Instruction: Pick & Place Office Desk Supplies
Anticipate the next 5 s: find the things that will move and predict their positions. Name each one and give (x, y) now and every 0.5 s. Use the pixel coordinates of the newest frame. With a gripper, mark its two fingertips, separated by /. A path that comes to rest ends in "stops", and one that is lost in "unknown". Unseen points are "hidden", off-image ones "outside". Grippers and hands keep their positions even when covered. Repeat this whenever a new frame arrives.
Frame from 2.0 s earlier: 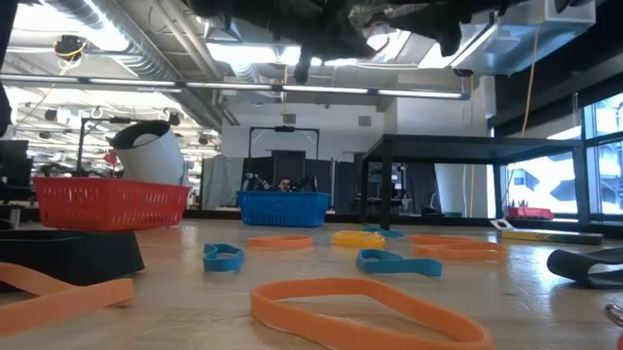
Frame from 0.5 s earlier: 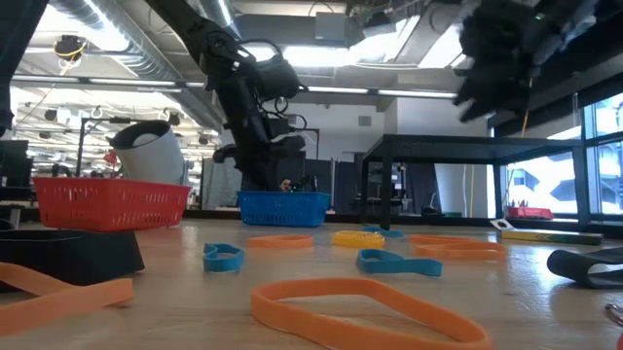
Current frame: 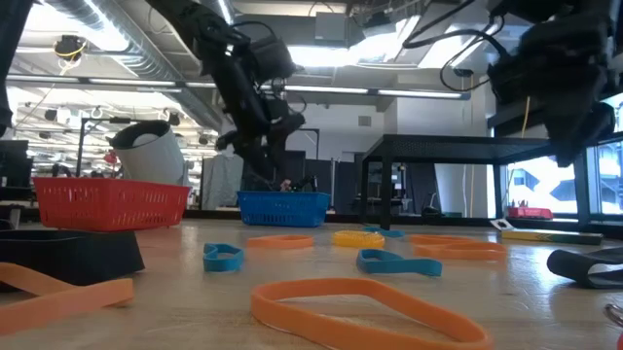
blue rubber band: hidden hidden hidden hidden hidden (457, 87) (408, 51) (372, 22) (361, 10) (359, 14) (330, 75)
robot's left gripper: (271, 174)/(285, 173) (281, 129)/(294, 123) (286, 120)/(299, 112) (286, 120)/(299, 112) (295, 100)/(307, 89) (318, 50)/(325, 34) (346, 15)/outside (353, 31)/(368, 13) (357, 38)/(367, 25) (361, 38)/(362, 36) (322, 79)/(323, 77)
robot's right gripper: (558, 150)/(564, 167) outside outside outside outside (504, 112)/(503, 113) (390, 33)/(390, 34) (366, 31)/(367, 32) (363, 25)/(364, 26) (361, 21)/(362, 25) (395, 42)/(394, 59)

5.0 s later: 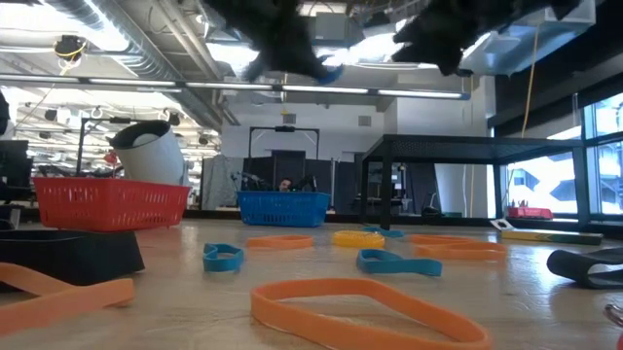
wide black rubber band: (66, 257) (66, 257) (66, 257) (66, 257) (66, 257) (66, 257) (66, 257) (65, 253) (67, 253) (174, 154) (282, 34)
robot's left gripper: (322, 79)/(323, 77) (75, 78)/(77, 76) outside outside outside outside/(31, 30) (146, 141)/(161, 112) (94, 247)/(101, 230) (93, 272)/(98, 270) (216, 154)/(217, 153) (324, 25)/(324, 25)
robot's right gripper: (395, 42)/(394, 59) (433, 92)/(435, 110) (432, 109)/(434, 124) stops

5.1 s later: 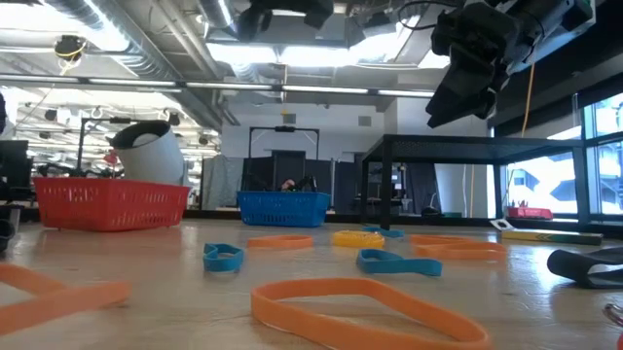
wide black rubber band: (304, 10) (291, 62) (267, 139) (263, 170) hidden hidden hidden hidden hidden hidden hidden
black rubber band: (4, 235) (4, 235) (4, 235) (4, 235) (4, 235) (4, 235) (4, 235) (4, 235) (5, 239) (119, 146) (255, 17)
robot's left gripper: (329, 13)/(330, 12) (313, 76)/(313, 76) (281, 154)/(281, 153) (275, 192)/(275, 192) (279, 182)/(288, 179) (276, 136)/(280, 120) (103, 135)/(56, 112) (46, 220)/outside (30, 252)/outside (115, 156)/(114, 156) outside
robot's right gripper: (427, 112)/(428, 125) (416, 113)/(424, 124) stops

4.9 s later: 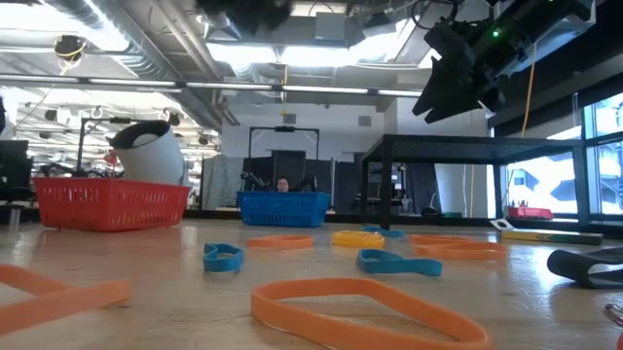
black rubber band: (255, 17) hidden (277, 55) (279, 149) hidden hidden hidden hidden hidden hidden hidden
orange rubber band: (280, 242) (280, 242) (280, 242) (280, 242) (280, 242) (280, 242) (280, 242) (295, 200) (313, 147) (331, 94) (318, 101)
robot's left gripper: (286, 11)/(285, 11) outside (284, 61)/(287, 59) (284, 150)/(288, 150) (294, 156)/(296, 155) (317, 152)/(319, 145) (296, 182)/(286, 178) (302, 239)/(294, 243) (297, 240)/(297, 240) (339, 84)/(339, 83) outside

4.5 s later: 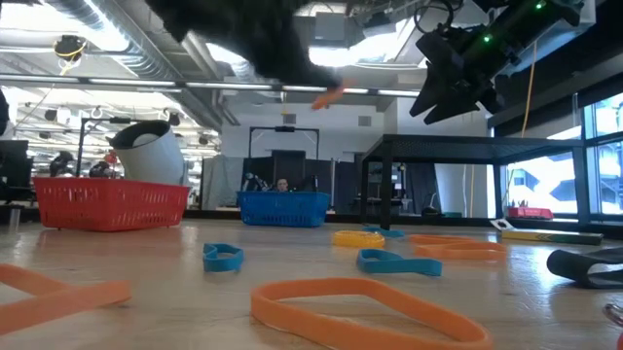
orange rubber band: (331, 94) (318, 101) (305, 107) (297, 152) hidden hidden hidden hidden hidden hidden hidden
teal rubber band: (223, 258) (223, 258) (223, 258) (223, 258) (223, 258) (223, 258) (223, 258) (223, 258) (223, 258) (224, 256) (241, 252)
robot's left gripper: (339, 84)/(339, 83) outside (302, 67)/(302, 67) (295, 151)/(295, 151) (293, 180)/(294, 181) (293, 175)/(302, 177) (330, 104)/(334, 92) (287, 29)/outside (238, 127)/(221, 95) (213, 262)/(186, 262) (258, 249)/(237, 254)

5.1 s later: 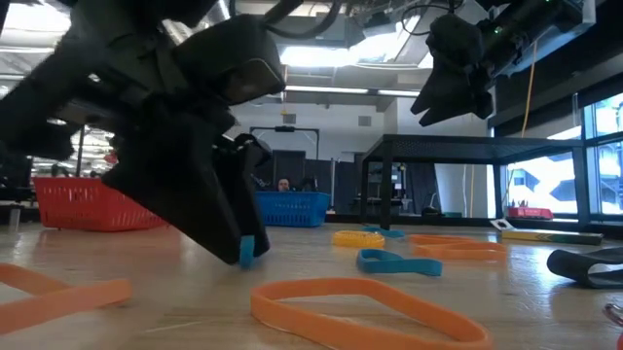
teal rubber band: (245, 251) (267, 195) (290, 139) (311, 71) (320, 31) (283, 115) (273, 169) hidden hidden hidden hidden
robot's left gripper: (262, 249)/(241, 254) (253, 255)/(250, 256) (297, 162)/(297, 162) outside (326, 24)/(327, 23) (279, 119)/(280, 119) (278, 164)/(278, 164) (276, 192)/(277, 192) (285, 183)/(296, 181) (318, 103)/(327, 89) outside

